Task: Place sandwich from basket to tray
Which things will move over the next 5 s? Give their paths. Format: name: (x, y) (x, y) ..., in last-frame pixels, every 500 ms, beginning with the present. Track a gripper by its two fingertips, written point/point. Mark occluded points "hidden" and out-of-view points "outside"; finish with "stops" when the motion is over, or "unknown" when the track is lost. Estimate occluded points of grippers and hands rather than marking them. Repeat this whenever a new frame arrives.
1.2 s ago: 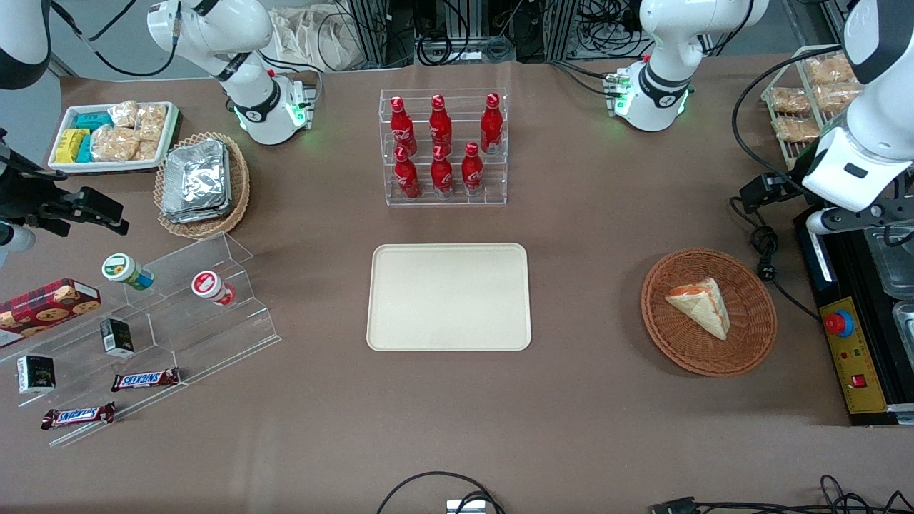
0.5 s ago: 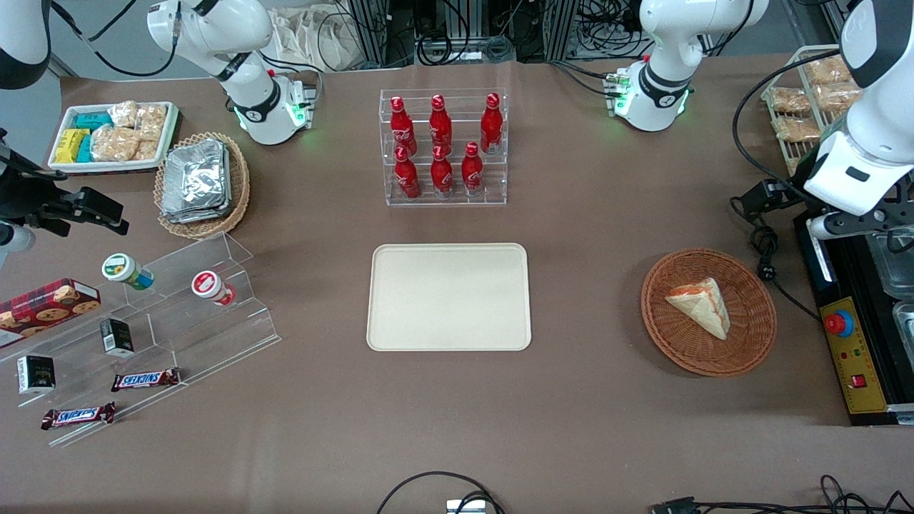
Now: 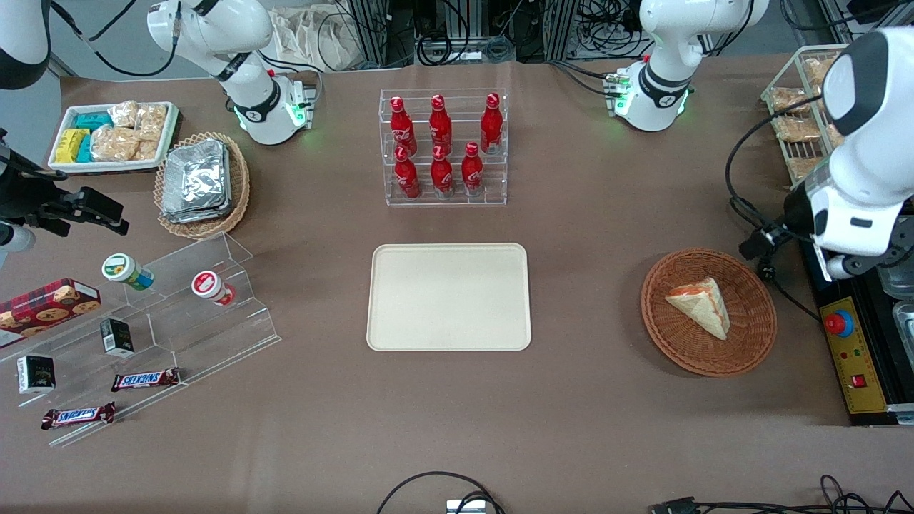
triangular sandwich: (701, 306) (701, 306) (701, 306) (701, 306) (701, 306) (701, 305) (701, 301) (700, 298) (683, 296) (621, 296) (559, 297)
gripper: (745, 252)/(789, 226) (724, 287)/(756, 255) (706, 300)/(732, 269) (699, 308)/(723, 279) (695, 309)/(719, 279) (695, 308)/(713, 284) (703, 295)/(710, 288) (716, 295)/(726, 289) (689, 272)/(698, 269) (623, 260)/(632, 258) (537, 261)/(545, 260)

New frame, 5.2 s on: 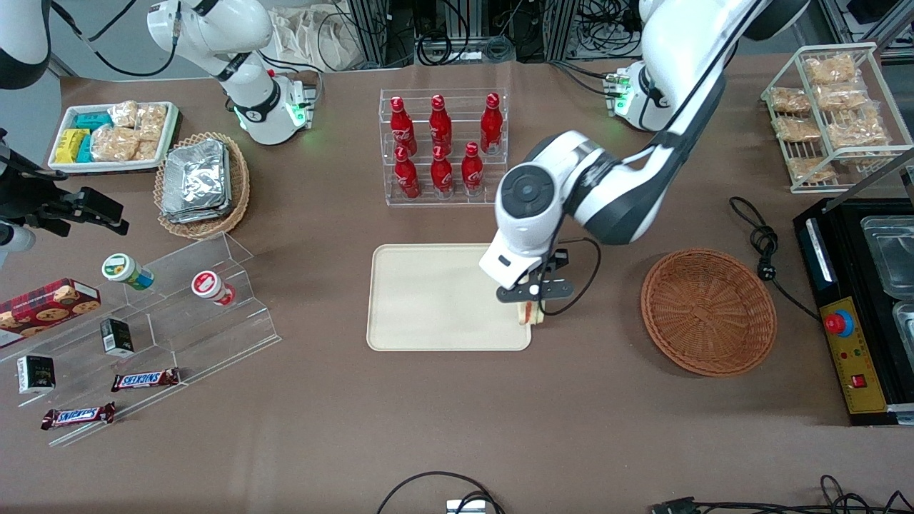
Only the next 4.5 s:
triangular sandwich: (531, 297) (519, 299) (507, 302) stops
gripper: (528, 274)/(536, 273) (514, 287)/(521, 286) (499, 287)/(506, 286) (502, 289)/(508, 288) (495, 290)/(512, 289) (486, 293)/(528, 290) (605, 293)/(656, 287) (750, 263)/(812, 267) (770, 223)/(833, 226) (753, 205)/(812, 201)

